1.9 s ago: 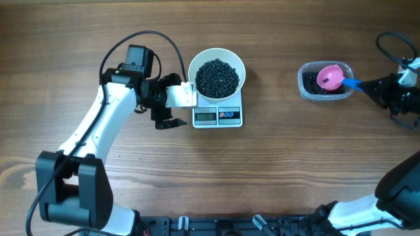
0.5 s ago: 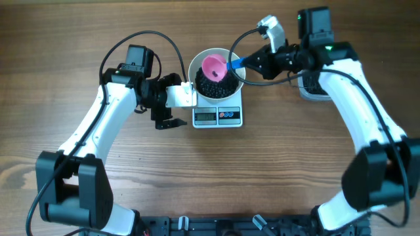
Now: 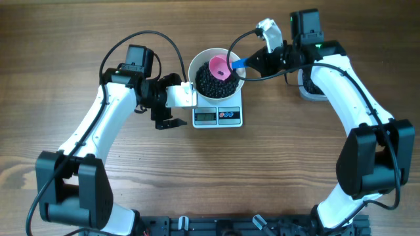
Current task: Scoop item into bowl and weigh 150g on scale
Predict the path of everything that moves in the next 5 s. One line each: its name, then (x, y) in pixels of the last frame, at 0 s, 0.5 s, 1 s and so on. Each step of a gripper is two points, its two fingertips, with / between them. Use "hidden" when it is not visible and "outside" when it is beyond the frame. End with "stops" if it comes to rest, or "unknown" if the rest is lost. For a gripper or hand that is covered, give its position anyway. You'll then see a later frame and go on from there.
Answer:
pink scoop with blue handle: (228, 66) (224, 68) (224, 71) (224, 71) (222, 79) (230, 56) (230, 53) (286, 23) (337, 56) (335, 76) (337, 85)
robot's right gripper: (249, 62)/(249, 61) (246, 68)/(246, 68) (246, 75)/(247, 74) (246, 74)/(246, 73) (245, 80)/(245, 79) (255, 61)/(255, 61) (256, 59)/(256, 59) (315, 41)/(315, 41) (356, 71)/(357, 72) (348, 89)/(349, 90) (357, 60)/(381, 69)

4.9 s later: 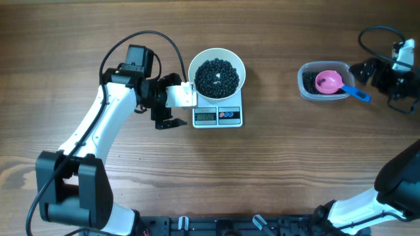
robot's left gripper: (186, 91)/(185, 123) (186, 91)/(185, 123) (186, 91)/(185, 123) (186, 91)/(185, 123) (185, 90)/(186, 121) (176, 97)/(182, 127) (182, 109)/(184, 138) (191, 107)/(192, 136) stops
robot's right gripper: (352, 67)/(374, 78) (364, 42)/(381, 60) (374, 45)/(391, 67) stops

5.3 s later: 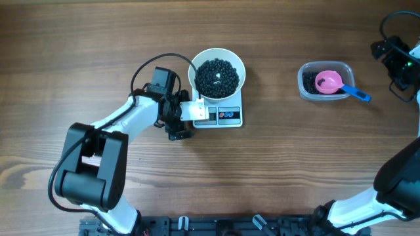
robot's right gripper: (374, 45)/(392, 67) (374, 45)/(392, 67) (366, 9)/(397, 24) (370, 80)/(406, 97) (376, 129)/outside (336, 111)/(378, 113) (308, 119)/(342, 120) stops

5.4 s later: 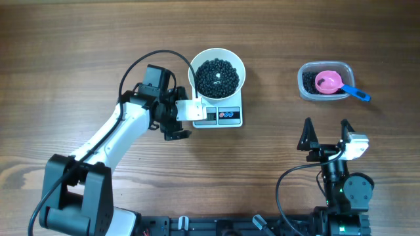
robot's left gripper: (188, 102)/(190, 132) (192, 116)/(214, 133) (188, 132)/(219, 132) (191, 131)/(221, 132) (194, 128)/(224, 129) (79, 87)/(125, 74) outside/(28, 198) outside outside (94, 122)/(126, 123) (100, 123)/(128, 115)

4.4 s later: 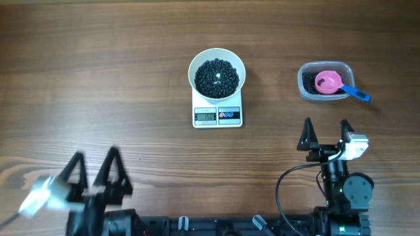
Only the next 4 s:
robot's left gripper: (82, 146)/(115, 142) (105, 115)/(134, 115) (102, 134)/(129, 122) (98, 131)/(126, 120) stops

